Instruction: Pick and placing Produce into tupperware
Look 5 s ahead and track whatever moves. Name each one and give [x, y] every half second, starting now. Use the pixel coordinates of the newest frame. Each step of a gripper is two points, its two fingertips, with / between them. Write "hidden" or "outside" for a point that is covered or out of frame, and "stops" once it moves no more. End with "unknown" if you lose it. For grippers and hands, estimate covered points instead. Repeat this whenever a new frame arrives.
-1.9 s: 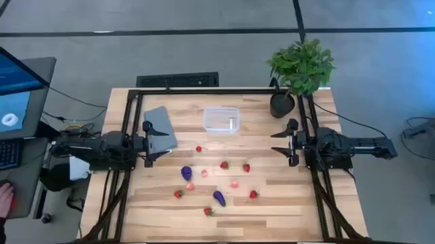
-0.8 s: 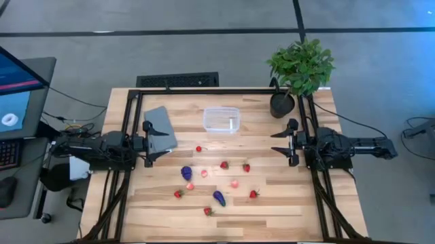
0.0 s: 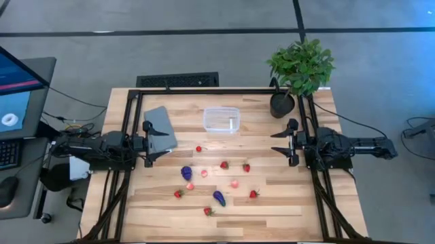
robot's left gripper: [169, 135]/[170, 151] [169, 135]/[170, 150] [169, 134]/[171, 150] [169, 135]/[165, 142] [168, 130]/[165, 131] [170, 135]/[167, 134] [169, 131]/[168, 134] [171, 137]/[168, 141] [172, 137]/[173, 143] stops
robot's right gripper: [271, 148]/[271, 136] [271, 148]/[271, 136] [271, 148]/[271, 136] [273, 145]/[272, 134] [290, 129]/[283, 122] [287, 124]/[283, 117] [285, 125]/[281, 119] [285, 126]/[280, 121] stops

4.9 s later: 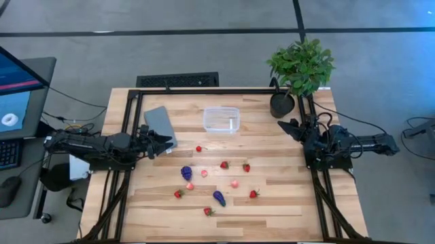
robot's left gripper: [172, 138]/[173, 143] [172, 138]/[173, 143] [171, 136]/[173, 141] [170, 133]/[172, 136] [174, 143]/[170, 149] [186, 134]/[191, 148] [191, 142]/[193, 156] [195, 143]/[197, 155] [196, 139]/[198, 151] [198, 141]/[199, 153] [198, 142]/[200, 155]
robot's right gripper: [283, 125]/[278, 122] [280, 127]/[276, 123] [280, 127]/[276, 123] [280, 127]/[276, 123] [280, 131]/[276, 126] [273, 134]/[270, 128] [267, 141]/[265, 135] stops

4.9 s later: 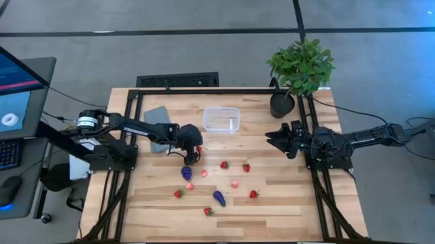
red cherry: [199, 149] [199, 149] [199, 149] [199, 149] [199, 149] [199, 149] [199, 149] [199, 149] [201, 145] [203, 140] [209, 120]
robot's left gripper: [199, 142]/[200, 154] [199, 142]/[201, 154] [200, 141]/[202, 153] [199, 143]/[200, 152] [199, 144]/[200, 151] [199, 144]/[200, 152] [200, 145]/[201, 153] [200, 145]/[201, 150] [200, 144]/[201, 148] [207, 137]/[208, 142] [211, 116]/[213, 121]

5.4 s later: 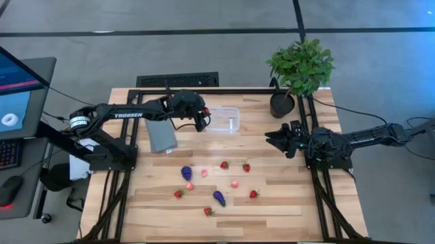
red cherry: [206, 111] [213, 114] [217, 117] [217, 117] hidden [220, 132] stops
robot's left gripper: [208, 109]/[210, 113] [216, 112]/[218, 116] [218, 116]/[219, 120] [218, 115]/[220, 120] [227, 113]/[228, 120] [206, 146]/[205, 152] [190, 158]/[188, 164] [178, 157]/[179, 163] [174, 175]/[175, 182] [172, 193]/[173, 200] [174, 190]/[175, 197]

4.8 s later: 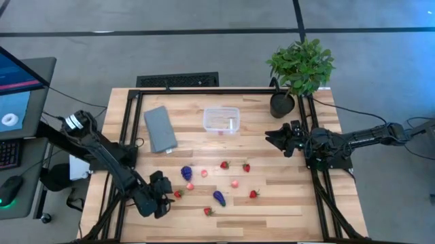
red strawberry: [179, 194] [179, 194] [179, 194] [179, 194] [179, 194] [179, 194] [180, 195] [180, 194] [183, 184] [185, 176] [184, 173]
robot's left gripper: [173, 193]/[175, 201] [174, 189]/[175, 196] [175, 187]/[176, 196] [176, 189]/[177, 198] [178, 187]/[178, 196] [178, 188]/[178, 197] [182, 193]/[182, 201] [182, 194]/[182, 200] [186, 181]/[186, 188] [187, 172]/[188, 178] [185, 169]/[186, 176]

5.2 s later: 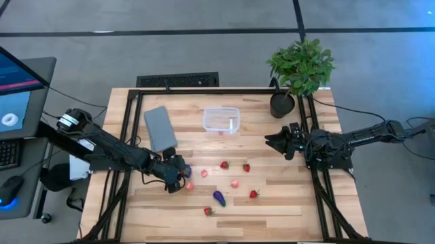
red strawberry: [184, 171] [185, 155] [194, 128] [209, 121] [220, 117] [218, 117] [222, 121] stops
robot's left gripper: [185, 169]/[186, 175] [187, 150]/[189, 157] [197, 124]/[200, 130] [210, 119]/[212, 124] [222, 114]/[225, 119] [218, 113]/[221, 119] [222, 116]/[224, 124] [191, 131]/[192, 140] [168, 153]/[173, 157] [176, 169]/[183, 171] [173, 183]/[179, 185]

